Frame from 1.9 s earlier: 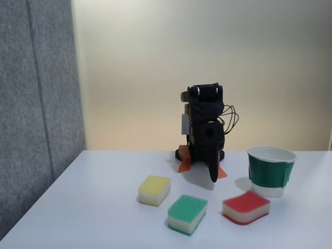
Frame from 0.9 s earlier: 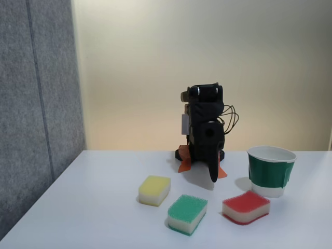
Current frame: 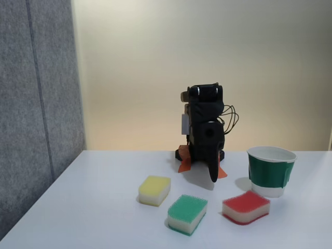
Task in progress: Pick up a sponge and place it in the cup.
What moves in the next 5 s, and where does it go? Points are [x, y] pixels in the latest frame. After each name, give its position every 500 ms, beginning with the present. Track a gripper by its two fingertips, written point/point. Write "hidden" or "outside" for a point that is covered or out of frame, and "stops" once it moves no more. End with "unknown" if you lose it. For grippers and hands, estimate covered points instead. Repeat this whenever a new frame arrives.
black robot gripper: [214, 182]/[212, 176] [214, 182]/[212, 176] [214, 182]/[212, 176] [214, 182]/[212, 176] [214, 182]/[212, 176] [214, 182]/[212, 176] [214, 182]/[212, 176] [213, 180]/[211, 175] [209, 174]/[208, 169] [213, 172]/[208, 167] [229, 179]/[216, 170]

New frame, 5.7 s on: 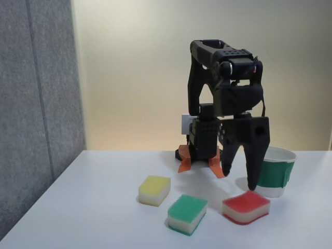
red and white sponge: [246, 207] [248, 210] [250, 213] [252, 213] [256, 194] [264, 150] [280, 147] [279, 140] [280, 138] [280, 143] [278, 149]
black robot gripper: [252, 189]/[226, 175] [254, 201]/[230, 187] [256, 212]/[234, 199] [257, 219]/[239, 207] [256, 200]/[247, 192] [263, 156]/[253, 149] [278, 153]/[270, 147] [276, 147]/[269, 141] [278, 145]/[271, 139] [279, 142]/[272, 137] [278, 136]/[272, 132]

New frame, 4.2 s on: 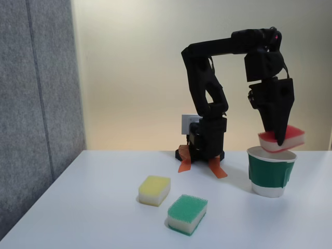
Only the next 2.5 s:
red and white sponge: [281, 139] [279, 145] [277, 152] [275, 157] stops
black robot gripper: [280, 145]/[272, 140] [279, 140]/[272, 135] [278, 134]/[272, 130] [268, 134]/[264, 131] [227, 155]/[224, 152] [211, 166]/[209, 163]

